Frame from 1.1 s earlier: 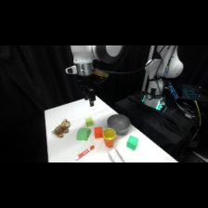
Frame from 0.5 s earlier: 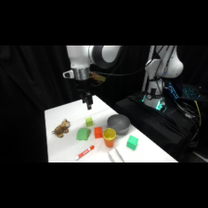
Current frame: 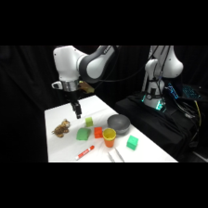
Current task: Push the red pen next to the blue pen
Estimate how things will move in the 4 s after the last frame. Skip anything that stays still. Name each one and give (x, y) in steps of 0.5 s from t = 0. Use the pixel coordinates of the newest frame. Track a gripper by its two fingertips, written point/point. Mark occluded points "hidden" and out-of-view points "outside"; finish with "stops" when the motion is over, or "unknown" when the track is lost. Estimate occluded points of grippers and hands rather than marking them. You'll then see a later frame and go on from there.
red and white marker pen: (85, 153) (85, 153) (85, 153) (85, 153) (85, 153) (89, 158) (98, 168) hidden hidden
black robot gripper: (79, 118)/(78, 117) (78, 129)/(77, 127) (78, 139)/(76, 137) (78, 148)/(77, 146) (82, 151)/(80, 150) (86, 160)/(85, 158) (93, 173)/(92, 172) outside (97, 158)/(95, 156)

